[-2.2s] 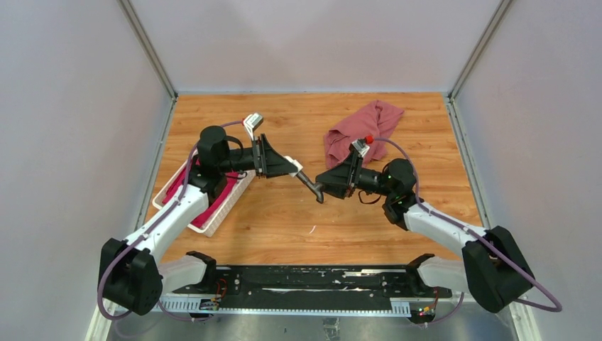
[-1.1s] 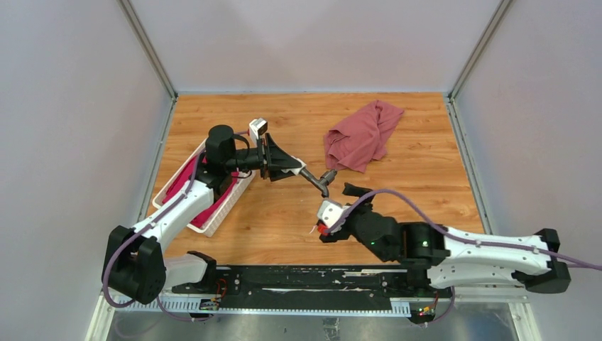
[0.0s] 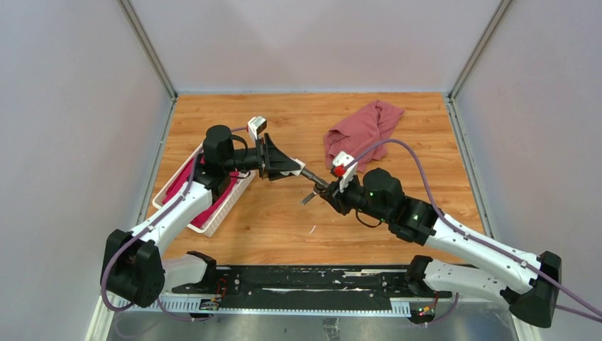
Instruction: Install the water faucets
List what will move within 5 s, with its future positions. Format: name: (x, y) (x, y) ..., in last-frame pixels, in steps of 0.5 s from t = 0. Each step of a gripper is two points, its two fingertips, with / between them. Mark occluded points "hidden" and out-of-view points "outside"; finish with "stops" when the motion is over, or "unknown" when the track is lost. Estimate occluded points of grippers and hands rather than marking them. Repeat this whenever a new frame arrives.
robot's right gripper: (320, 193)/(324, 189) (307, 191)/(307, 193) (325, 182)/(334, 179) (324, 218)/(342, 187) (320, 195)/(326, 176) (320, 186)/(323, 181) (314, 188)/(318, 184) (317, 184)/(322, 189) (349, 192)/(369, 170) (325, 202)/(335, 173) (321, 181)/(323, 177)

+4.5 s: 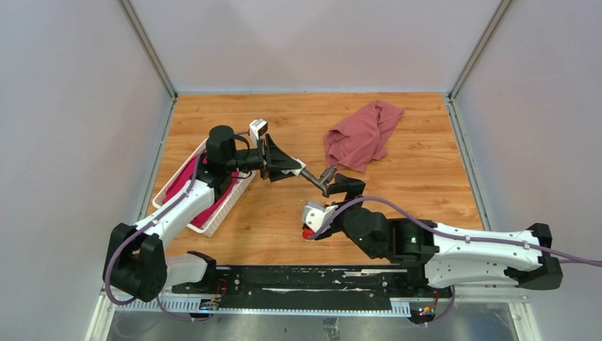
dark metal faucet: (320, 180) (318, 181) (313, 184) (307, 190) (306, 193) (313, 186) (312, 185) (314, 180) (315, 181) (317, 180) (323, 179)
robot's left gripper: (299, 171)/(300, 164) (298, 170)/(300, 163) (297, 172)/(299, 166) (293, 168)/(294, 165) (295, 172)/(296, 170) (300, 172)/(302, 165) (299, 170)/(301, 163) (297, 167)/(298, 161) (297, 170)/(298, 165) (299, 170)/(302, 163) (308, 166)/(314, 157)
robot's right gripper: (325, 203)/(336, 174) (322, 180)/(323, 177) (318, 187)/(321, 183) (309, 188)/(309, 188) (334, 172)/(349, 162) (323, 211)/(332, 187) (317, 190)/(318, 188) (322, 185)/(322, 185) (318, 194)/(322, 190) (351, 188)/(377, 174) (355, 194)/(381, 183)

